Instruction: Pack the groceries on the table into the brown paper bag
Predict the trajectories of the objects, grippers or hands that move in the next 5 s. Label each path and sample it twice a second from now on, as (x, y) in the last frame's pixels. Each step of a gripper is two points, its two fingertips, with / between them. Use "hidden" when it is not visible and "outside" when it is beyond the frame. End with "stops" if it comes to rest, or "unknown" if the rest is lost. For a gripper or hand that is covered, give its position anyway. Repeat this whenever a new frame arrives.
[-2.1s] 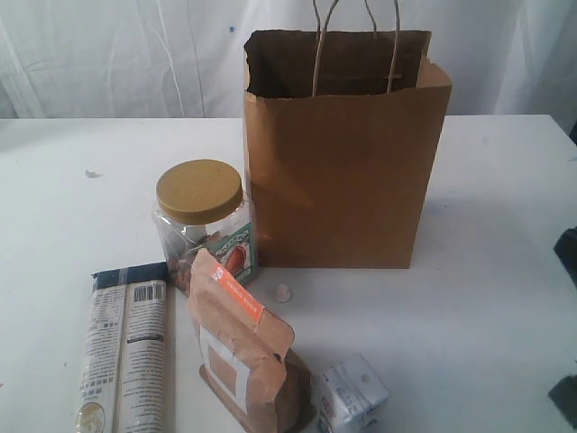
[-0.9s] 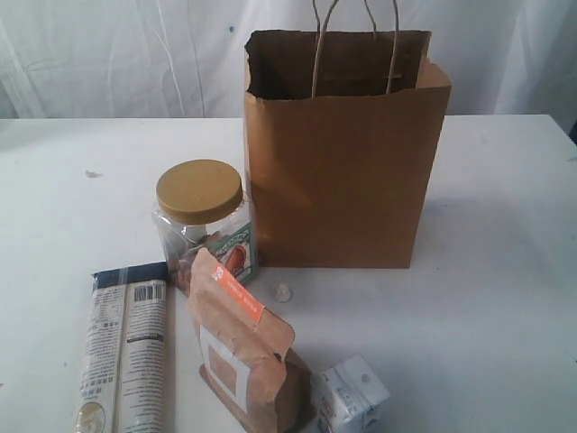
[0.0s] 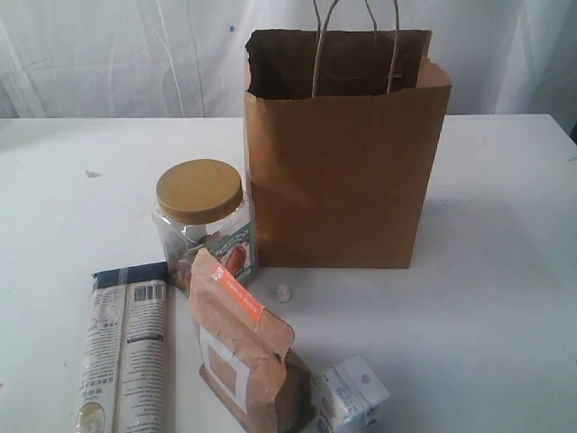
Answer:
robot's left gripper: outside outside outside outside (68, 198)/(71, 199) (130, 232)/(132, 236) (127, 234)/(164, 269) (151, 210)/(190, 240) (201, 186)/(214, 262) (216, 116)/(234, 166) (36, 82)/(39, 86)

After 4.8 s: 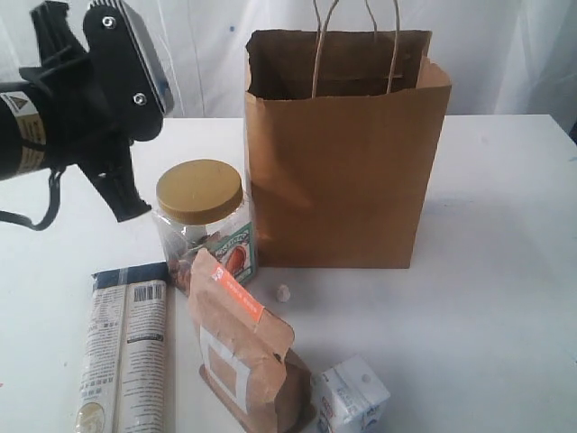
brown pouch with orange label: (249, 348) (249, 348) (249, 348) (249, 348) (250, 351) (252, 355) (253, 359) (241, 339) (175, 224) (132, 87) (166, 6)
robot's left gripper: (155, 96)/(158, 100) (29, 344)/(29, 349) (191, 209)/(181, 297) (249, 245)/(233, 330) (229, 310)/(195, 394) (257, 312)/(229, 388) (254, 324)/(230, 385) (241, 307)/(218, 370) (153, 179)/(139, 264) outside/(87, 69) outside

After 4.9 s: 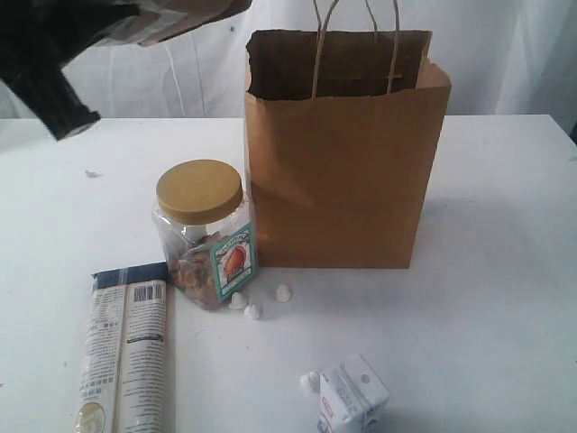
brown pouch with orange label: (158, 7) (198, 2) (228, 12) (269, 5) hidden hidden hidden hidden hidden hidden hidden
robot's left gripper: outside outside outside outside (259, 4)/(294, 34) (258, 2)/(301, 30) outside/(303, 25) outside outside (34, 205)/(37, 209) outside

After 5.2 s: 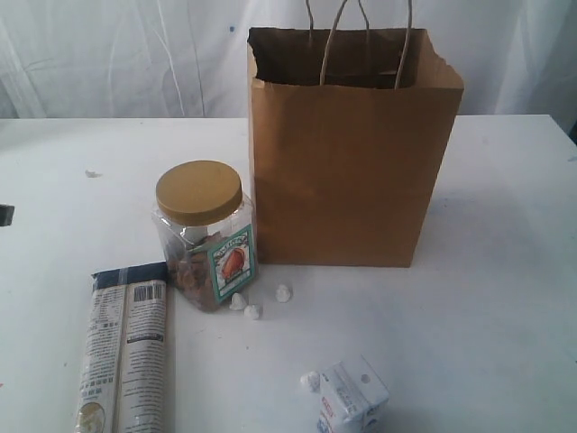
clear nut jar with gold lid: (205, 235) (205, 235) (205, 235) (205, 236) (209, 243) (218, 254) (237, 259) (249, 261) stops
small white lump 1: (283, 293) (283, 293) (283, 293) (283, 293) (283, 293) (283, 293) (291, 292) (296, 291) stops
small white lump 2: (238, 301) (238, 301) (238, 301) (239, 302) (247, 306) (270, 307) (292, 306) (304, 305) stops
small white lump 3: (252, 312) (252, 312) (252, 312) (253, 313) (260, 316) (275, 320) (290, 325) (296, 327) stops
robot's left gripper: outside (78, 201)/(81, 201) (132, 187)/(133, 188) (157, 215)/(158, 216) (170, 253)/(171, 255) (175, 277)/(176, 278) (180, 264)/(181, 264) (211, 302)/(212, 303) (145, 255)/(148, 256) outside (126, 265)/(128, 268)

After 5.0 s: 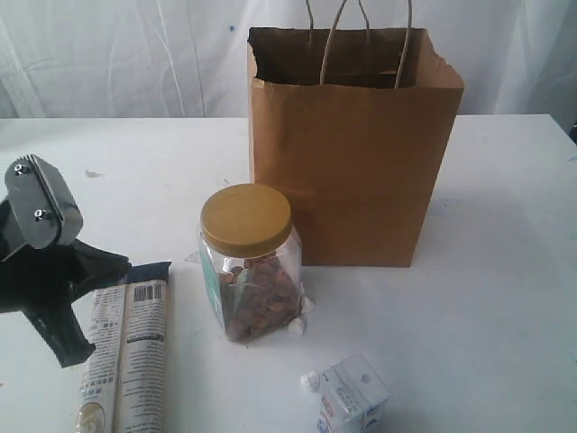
clear nut jar with gold lid: (251, 262) (251, 262) (252, 262) (253, 262) (253, 262) (249, 259) (245, 257) (244, 253) (254, 252) (272, 264) (272, 265)
small white lump 1: (298, 290) (298, 290) (298, 290) (299, 289) (300, 288) (301, 287) (302, 286) (302, 285) (305, 286) (317, 288) (317, 288)
small white lump 2: (306, 305) (306, 305) (307, 305) (308, 304) (309, 304) (311, 303) (312, 303) (313, 302) (314, 303) (320, 304) (320, 304)
small white lump 3: (296, 327) (296, 327) (296, 327) (297, 327) (298, 327) (298, 327) (299, 328) (299, 328) (302, 331) (315, 341) (315, 341)
robot's left gripper: (126, 265)/(128, 268) (143, 254)/(161, 316) (155, 243)/(194, 307) (173, 224)/(214, 282) (190, 232)/(228, 284) (201, 247)/(233, 305) (209, 245)/(251, 296) (199, 236)/(242, 292) (231, 232)/(256, 297) (248, 242)/(263, 313) (252, 240)/(263, 316)

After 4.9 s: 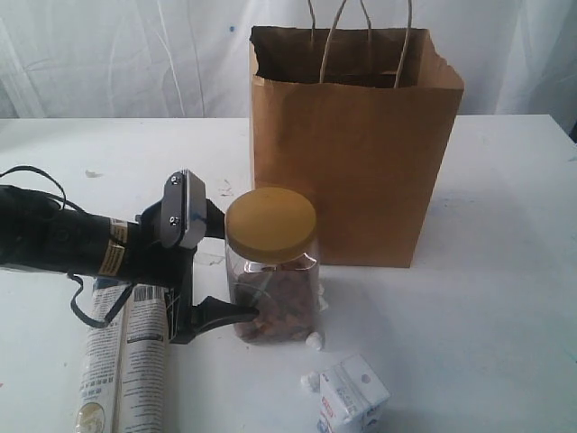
clear nut jar with gold lid: (272, 264) (272, 266) (279, 251) (270, 243) (271, 222) (235, 90) hidden hidden hidden hidden hidden
robot's left gripper: (250, 239)/(261, 314) (254, 261)/(267, 326) (252, 257)/(269, 314) (240, 217)/(265, 267) (239, 205)/(256, 264) (202, 69)/(237, 137) outside outside outside outside outside/(381, 12)

